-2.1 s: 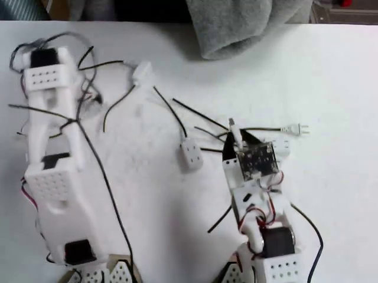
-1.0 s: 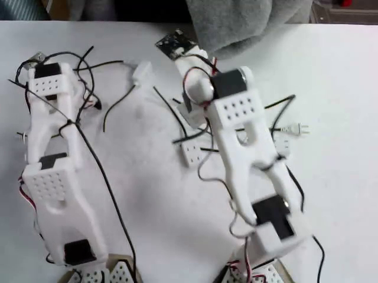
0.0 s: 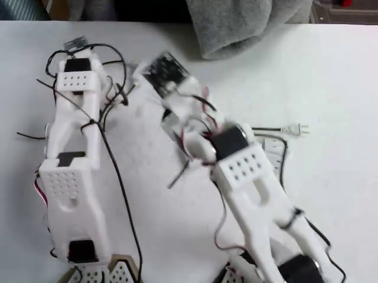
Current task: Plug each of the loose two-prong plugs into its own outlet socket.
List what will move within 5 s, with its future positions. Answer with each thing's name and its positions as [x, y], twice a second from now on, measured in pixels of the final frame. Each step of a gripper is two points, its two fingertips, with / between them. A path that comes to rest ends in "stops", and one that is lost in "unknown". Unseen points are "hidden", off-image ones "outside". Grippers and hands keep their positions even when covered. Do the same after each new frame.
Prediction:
left gripper: [99, 105]/[126, 104] [115, 86]/[145, 85] [120, 66]/[151, 66] [127, 66]/[155, 70] [152, 82]/[168, 100] [155, 87]/[168, 103] [161, 80]/[177, 98] [162, 94]/[176, 105] [116, 73]/[120, 81] [150, 115]/[165, 127] [171, 152]/[193, 169]
right gripper: [161, 97]/[169, 92] [177, 102]/[185, 97] [177, 102]/[185, 97] [177, 103]/[185, 98] [162, 98]/[171, 93] [164, 104]/[173, 97] [169, 99]/[193, 81] [174, 101]/[191, 94] [184, 108]/[197, 104] [226, 119]/[237, 116] [254, 129]/[264, 126]

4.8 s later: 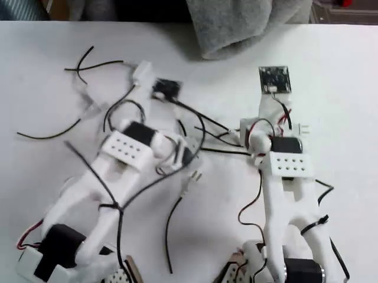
white two-prong plug with black cord: [189, 186] [189, 186] hidden [189, 186] [189, 186] [191, 183] hidden hidden [192, 144] [189, 146] hidden
left gripper: [169, 140]/[192, 154] [174, 170]/[194, 190] [180, 176]/[198, 196] [185, 176]/[200, 192] [188, 179]/[199, 192] [189, 179]/[197, 187] [191, 169]/[199, 176] [193, 158]/[201, 165] [190, 137]/[201, 144] stops
right gripper: [251, 126]/[262, 123] [258, 133]/[268, 131] [258, 133]/[268, 131] [258, 133]/[268, 131] [258, 133]/[268, 131] [259, 133]/[269, 131] [259, 134]/[269, 131] [260, 134]/[270, 132] [260, 134]/[270, 132] [232, 129]/[242, 125] [193, 134]/[203, 128]

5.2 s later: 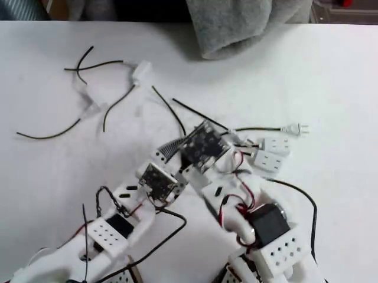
white two-prong plug with black cord: hidden hidden hidden hidden [191, 141] hidden hidden [191, 141] [168, 126] hidden hidden
left gripper: [188, 137]/[199, 144] [186, 136]/[197, 143] [187, 136]/[198, 142] [188, 136]/[198, 142] [189, 135]/[198, 141] [190, 135]/[198, 141] [190, 136]/[198, 141] [190, 135]/[198, 141] [166, 120]/[174, 125] [173, 125]/[179, 131] [179, 129]/[183, 136]
right gripper: [182, 142]/[193, 134] [181, 139]/[192, 132] [185, 134]/[195, 128] [191, 129]/[201, 124] [212, 122]/[220, 118] [206, 124]/[215, 120] [184, 132]/[193, 127] [220, 122]/[228, 119] [255, 136]/[263, 133] [274, 142]/[282, 141] [293, 148]/[300, 150]

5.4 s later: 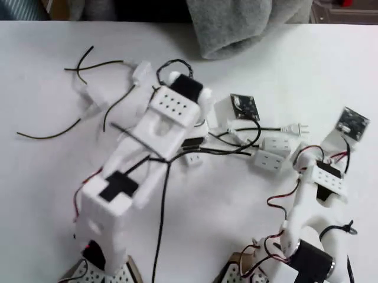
white outlet socket with black cord: [191, 152] hidden hidden hidden hidden [191, 151] hidden hidden hidden hidden [188, 143]
left gripper: [184, 133]/[187, 141] [187, 136]/[190, 144] [191, 140]/[193, 148] [191, 140]/[194, 149] [190, 139]/[192, 148] [188, 139]/[191, 147] [190, 138]/[193, 147] [192, 138]/[195, 147] [190, 137]/[197, 147] [187, 136]/[199, 148] [184, 134]/[201, 148]

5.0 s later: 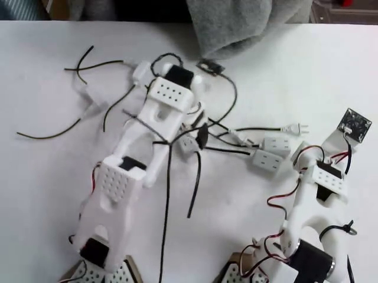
white two-prong plug with black cord: [190, 137] hidden hidden hidden hidden hidden hidden [158, 108] stops
white outlet socket with black cord: [188, 143] [188, 142] [189, 141] [189, 140] hidden hidden hidden [169, 96] stops
left gripper: [184, 134]/[201, 148] [185, 133]/[200, 143] [185, 131]/[200, 138] [180, 122]/[193, 126] [149, 81]/[162, 84] [140, 68]/[154, 71] [146, 74]/[160, 77] [56, 38]/[97, 34] [53, 106]/[90, 103] [50, 174]/[83, 172] [66, 177]/[98, 177]
right gripper: [308, 153]/[315, 156] [308, 153]/[315, 156] [308, 153]/[315, 156] [307, 153]/[315, 156] [306, 152]/[313, 155] [304, 151]/[311, 154] [301, 150]/[308, 153] [301, 150]/[308, 153] [290, 139]/[299, 141] [279, 129]/[289, 129] [274, 125]/[281, 111]

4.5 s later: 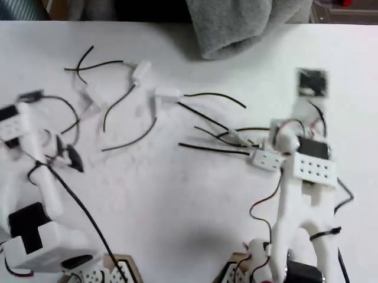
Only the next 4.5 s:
white outlet socket with black cord: [275, 146] [275, 146] [275, 146] [274, 148] [275, 151] [279, 142] [265, 133] [217, 148] [169, 162] [156, 163]
white outlet socket with thick black cord: [266, 160] [266, 160] [266, 160] [266, 163] [264, 167] stops
left gripper: [50, 174]/[83, 172] [66, 177]/[98, 177] [73, 177]/[105, 177] stops
right gripper: [279, 129]/[289, 129] [274, 125]/[281, 111] [276, 135]/[281, 110] [276, 152]/[282, 128] [276, 159]/[280, 141] [278, 150]/[282, 134] [262, 141]/[269, 125] [213, 154]/[223, 141] [165, 168]/[178, 157] [151, 168]/[165, 157]

